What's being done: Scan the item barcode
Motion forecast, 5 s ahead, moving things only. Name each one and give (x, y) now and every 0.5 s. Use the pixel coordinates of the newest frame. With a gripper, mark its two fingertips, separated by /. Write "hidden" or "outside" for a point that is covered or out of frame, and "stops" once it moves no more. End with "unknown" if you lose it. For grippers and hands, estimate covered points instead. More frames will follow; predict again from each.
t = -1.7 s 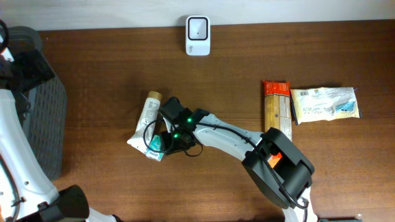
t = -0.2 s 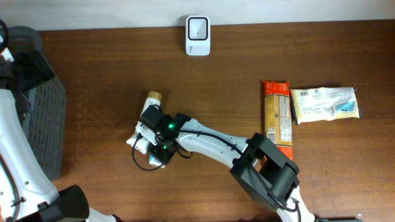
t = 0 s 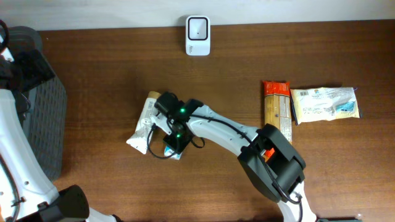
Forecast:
small teal tissue pack: (174, 148) (170, 137) (168, 141) (168, 156) (209, 82) hidden hidden hidden (257, 113) (241, 121) (241, 121)
white tube with tan cap: (146, 122) (146, 122) (146, 122) (146, 122) (146, 122) (146, 122) (146, 122) (146, 122) (146, 122) (144, 122) (166, 125)
robot's right gripper: (173, 145)/(173, 145) (167, 126)/(167, 125) (168, 125)/(178, 124) (166, 144)/(166, 144) (212, 79)/(212, 79) (204, 7)/(205, 6) (200, 22)/(200, 22) (191, 47)/(191, 47) (262, 107)/(291, 104) (146, 124)/(164, 124) (152, 134)/(152, 134)

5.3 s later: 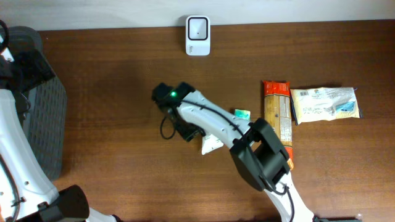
small teal tissue pack: (241, 121) (241, 121) (241, 121) (241, 121) (241, 121) (241, 121) (247, 121) (262, 120) (277, 120) stops
white tube with tan cap: (196, 128) (194, 130) hidden hidden hidden (203, 36) (209, 51) (235, 81) (261, 111) (267, 117) (267, 117)
orange spaghetti packet: (278, 125) (278, 125) (278, 125) (278, 125) (278, 125) (278, 125) (281, 125) (289, 125) (297, 125) stops
cream pouch with blue label: (325, 104) (325, 104) (325, 104) (325, 104) (325, 104) (325, 104) (328, 104) (335, 105) (342, 105) stops
robot's right gripper: (190, 136)/(203, 124) (190, 140)/(209, 130) (194, 90)/(194, 90) (208, 8)/(208, 8) (218, 33)/(219, 33) (216, 42)/(216, 41) (204, 102)/(204, 101) (265, 125)/(274, 124) (313, 106)/(363, 106) (318, 101)/(358, 103) (280, 129)/(310, 128)

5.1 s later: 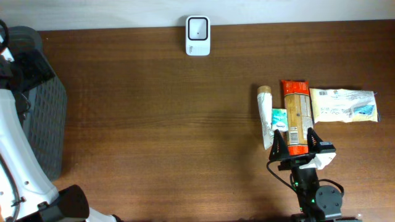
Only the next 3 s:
robot's left gripper: (3, 91)/(42, 70) (3, 91)/(42, 70) (26, 70)/(72, 59) (90, 136)/(126, 136) (92, 141)/(127, 141) stops

